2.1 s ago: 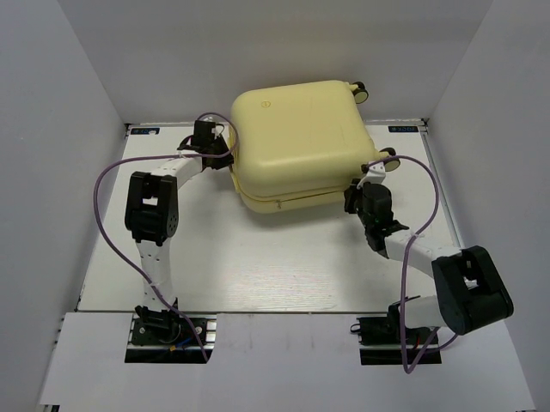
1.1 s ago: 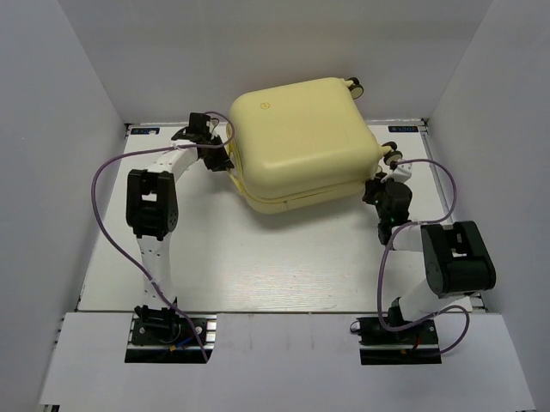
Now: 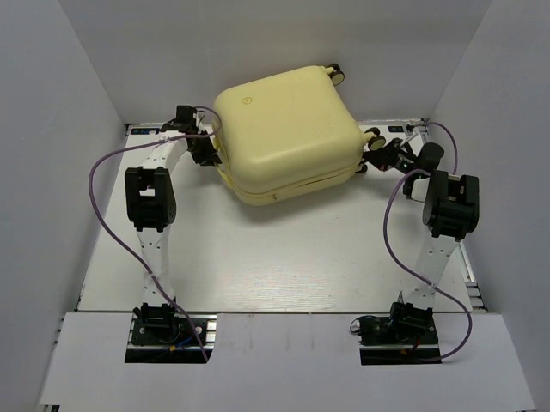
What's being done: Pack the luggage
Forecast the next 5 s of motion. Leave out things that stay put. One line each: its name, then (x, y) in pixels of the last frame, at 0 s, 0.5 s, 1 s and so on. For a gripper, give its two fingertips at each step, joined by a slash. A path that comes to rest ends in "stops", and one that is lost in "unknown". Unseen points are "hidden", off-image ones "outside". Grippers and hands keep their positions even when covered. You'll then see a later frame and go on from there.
pale yellow hard-shell suitcase: (288, 134) (282, 134) (279, 135) (271, 145) (269, 156) (271, 164) (265, 169) (260, 172) (249, 175) (241, 171) (241, 171)
robot's left gripper: (215, 165)/(218, 163) (209, 163)/(212, 161) (206, 161)/(209, 160) (204, 154)/(207, 152) (206, 150)/(209, 149) (201, 155)/(211, 154) (169, 165)/(194, 160) (127, 134)/(160, 123) (235, 193)/(266, 200) (247, 239)/(280, 247) (258, 240)/(290, 242)
robot's right gripper: (364, 152)/(364, 152) (354, 144)/(354, 144) (339, 127)/(339, 127) (330, 135)/(330, 135) (326, 179)/(326, 179) (333, 177)/(333, 177) (332, 178)/(332, 178) (325, 189)/(325, 189) (308, 202)/(308, 202) (293, 210)/(293, 210) (294, 211)/(294, 211)

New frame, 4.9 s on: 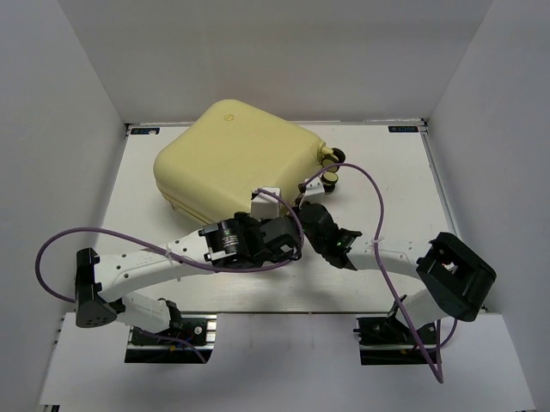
pale yellow hard-shell suitcase: (241, 171) (241, 171) (240, 170) (241, 166) (245, 154) (248, 146) (237, 143) (226, 141) (218, 140) stops
robot's left gripper: (255, 241)/(287, 243) (267, 238)/(284, 236) (268, 240)/(282, 236) (264, 237)/(270, 233) (233, 220)/(238, 216) (216, 206)/(220, 202) (204, 202)/(208, 198) (165, 192)/(169, 189) (139, 173)/(168, 167) (236, 178)/(266, 182) (251, 192)/(268, 194)
robot's right gripper: (294, 211)/(294, 211) (295, 210)/(295, 210) (299, 210)/(299, 210) (307, 199)/(307, 199) (322, 179)/(322, 179) (322, 174)/(322, 174) (322, 156)/(322, 156) (294, 137)/(294, 137) (282, 144)/(282, 144) (286, 149)/(286, 149) (290, 154)/(290, 154)

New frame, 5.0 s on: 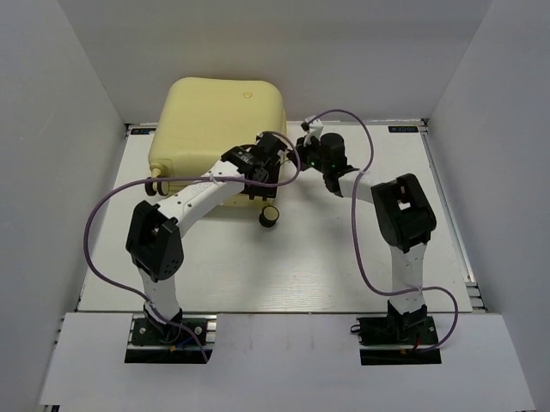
pale yellow hard-shell suitcase: (218, 142) (228, 153) (229, 166) (223, 154) (227, 146) (230, 147) (230, 147) (231, 147) (222, 145) (210, 144) (199, 147)
robot's left gripper: (251, 192)/(268, 194) (233, 220)/(250, 226) (211, 240)/(233, 242) (153, 224)/(170, 219) (148, 214)/(168, 207) (164, 195)/(195, 193) (200, 190)/(227, 196) (205, 197)/(222, 204) (194, 199)/(213, 203) (179, 200)/(198, 204) (138, 220)/(162, 216)
robot's right gripper: (290, 154)/(290, 154) (304, 178)/(304, 178) (318, 164)/(318, 164) (304, 159)/(304, 159) (313, 143)/(313, 143) (315, 146)/(315, 146) (315, 147)/(315, 147) (317, 146)/(317, 146) (305, 133)/(305, 133) (288, 129)/(288, 129) (280, 155)/(280, 155)

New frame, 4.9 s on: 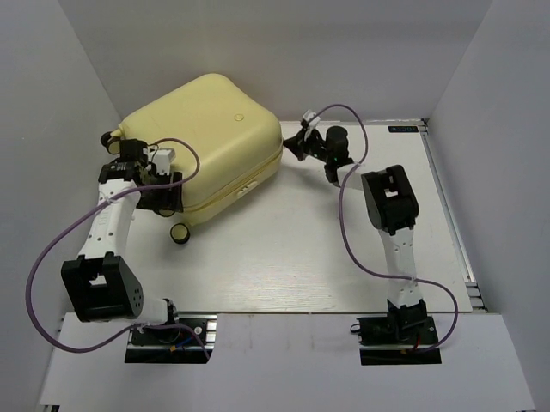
pale yellow hard-shell suitcase: (200, 147) (194, 149) (196, 147) (207, 144) (241, 137) (256, 134) stops
robot's left gripper: (157, 209)/(179, 210) (84, 238)/(106, 222) (86, 167)/(105, 151) (130, 161)/(142, 153) (173, 148)/(183, 147) (167, 148)/(192, 145) (112, 148)/(129, 124) (173, 162)/(185, 136) (186, 163)/(193, 145) stops
robot's right gripper: (282, 143)/(282, 143) (266, 179)/(266, 179) (272, 172)/(272, 172) (281, 163)/(281, 163) (309, 170)/(309, 170) (318, 178)/(318, 178) (318, 178)/(318, 178) (314, 181)/(314, 181) (314, 181)/(314, 181) (317, 178)/(317, 178) (332, 164)/(332, 164)

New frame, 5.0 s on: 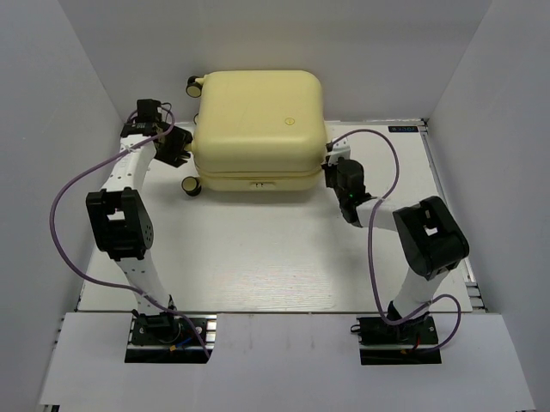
pale yellow hard-shell suitcase: (257, 131) (254, 132) (243, 138) (233, 145) (227, 145) (222, 142) (214, 140) (211, 148) (208, 149) (209, 154) (209, 154)
robot's left gripper: (184, 161)/(191, 143) (181, 160)/(189, 143) (165, 155)/(175, 139) (148, 144)/(158, 130) (147, 146)/(157, 132) (140, 146)/(150, 132) (136, 147)/(145, 133) (131, 137)/(142, 124) (125, 127)/(138, 118) (122, 126)/(145, 114) (101, 151)/(129, 136)
robot's right gripper: (332, 164)/(332, 164) (328, 142)/(328, 142) (316, 132)/(316, 132) (312, 153)/(312, 153) (314, 132)/(314, 132) (302, 128)/(302, 128) (289, 112)/(289, 112) (288, 136)/(288, 136) (278, 134)/(278, 134) (286, 141)/(304, 130) (311, 137)/(334, 133)

